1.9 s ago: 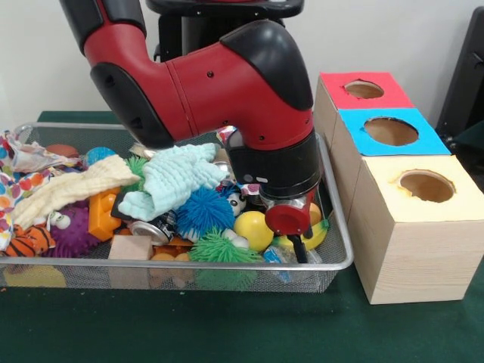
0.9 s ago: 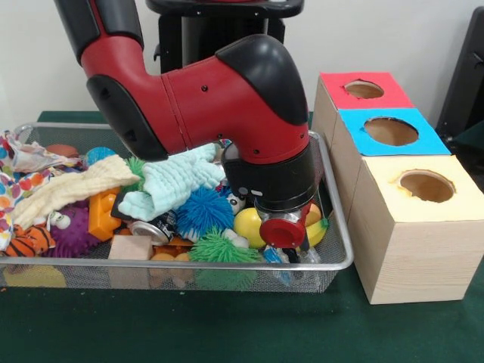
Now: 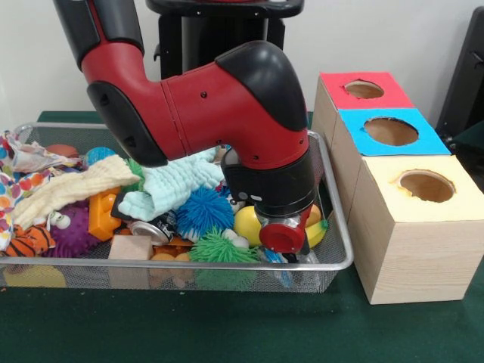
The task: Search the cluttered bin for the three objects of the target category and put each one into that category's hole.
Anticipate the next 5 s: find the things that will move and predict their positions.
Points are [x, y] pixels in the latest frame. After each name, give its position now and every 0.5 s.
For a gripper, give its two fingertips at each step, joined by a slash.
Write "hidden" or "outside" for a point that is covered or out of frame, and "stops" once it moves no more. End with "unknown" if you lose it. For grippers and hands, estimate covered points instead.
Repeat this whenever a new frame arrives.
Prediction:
gripper: [308, 257]/[305, 277] [309, 260]/[307, 276] [310, 271]/[310, 271] [310, 271]/[310, 271] [311, 250]/[311, 250] [304, 233]/[304, 233] [294, 236]/[294, 236] [289, 237]/[289, 237] stops

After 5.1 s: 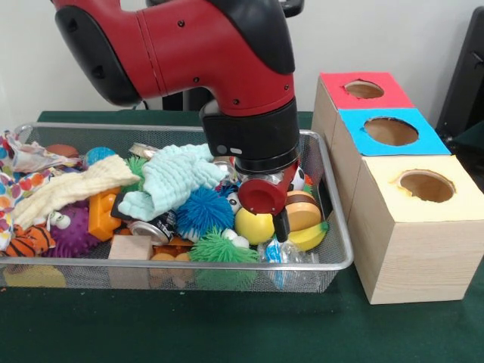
gripper: [288, 237]/[288, 237] [287, 237]/[287, 237] [287, 237]/[287, 237] [291, 241]/[291, 241] [295, 242]/[295, 242] [295, 242]/[295, 242] [301, 234]/[298, 250] [303, 232]/[299, 252] [302, 236]/[298, 256] [300, 253]/[295, 274] [301, 254]/[295, 275]

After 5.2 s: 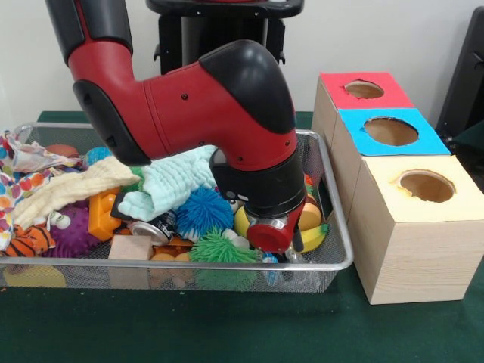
gripper: [302, 254]/[296, 276] [302, 255]/[296, 277] [302, 256]/[296, 277] [302, 256]/[296, 278] [302, 256]/[296, 278] [302, 267]/[302, 267] [302, 269]/[302, 269] [299, 267]/[299, 267] [289, 258]/[289, 258] [285, 254]/[285, 254] [282, 242]/[277, 256]

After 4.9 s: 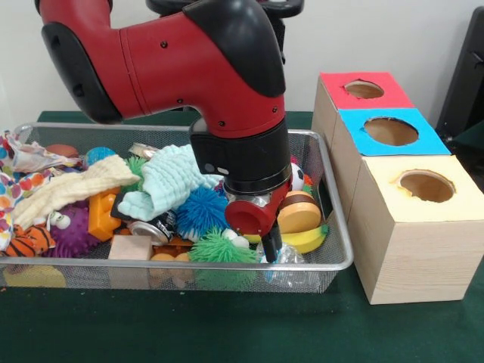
crushed clear plastic bottle: [286, 265] [287, 266] [287, 266] [287, 266] [287, 266] [287, 266] [287, 266] [288, 266] [296, 268] [301, 268] [301, 268]
yellow smiley ball: [254, 223] [254, 224] [254, 225] [254, 225] [254, 225] [254, 225] [255, 224] [255, 224] [256, 229] [254, 233] [254, 233]
gripper: [279, 252]/[278, 254] [282, 234]/[275, 256] [279, 234]/[271, 256] [278, 234]/[271, 256] [278, 234]/[271, 256] [275, 235]/[268, 256] [269, 235]/[261, 256] [272, 243]/[265, 264] [286, 253]/[280, 274] [291, 253]/[285, 274] [291, 254]/[285, 275]

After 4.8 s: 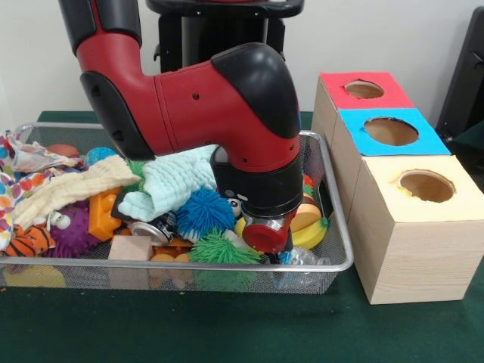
crushed clear plastic bottle: [301, 268] [301, 268] [301, 268] [304, 266] [309, 263] [313, 259] [314, 258] [315, 257] [315, 257] [314, 257] [298, 265]
gripper: [291, 253]/[285, 274] [291, 254]/[285, 275] [291, 254]/[285, 275] [293, 251]/[288, 272] [301, 249]/[298, 270] [306, 248]/[303, 268] [306, 250]/[303, 271] [306, 251]/[303, 271] [305, 252]/[302, 272] [304, 252]/[301, 272] [301, 241]/[297, 260]

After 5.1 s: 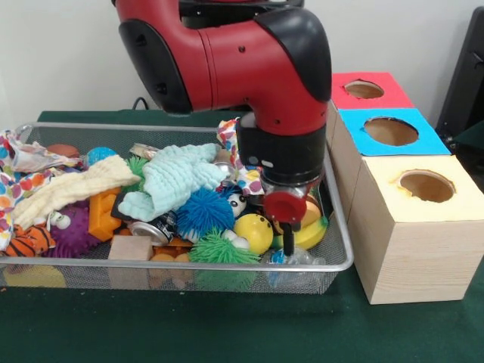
yellow toy banana: [303, 236] [303, 237] [302, 243] [301, 250] stops
gripper: [298, 233]/[295, 252] [288, 208]/[283, 226] [289, 228]/[284, 246] [305, 243]/[302, 261] [305, 244]/[302, 261] [305, 244]/[300, 263] [306, 243]/[300, 262] [311, 237]/[306, 255] [320, 216]/[314, 233] [320, 222]/[313, 240] [317, 235]/[311, 254]

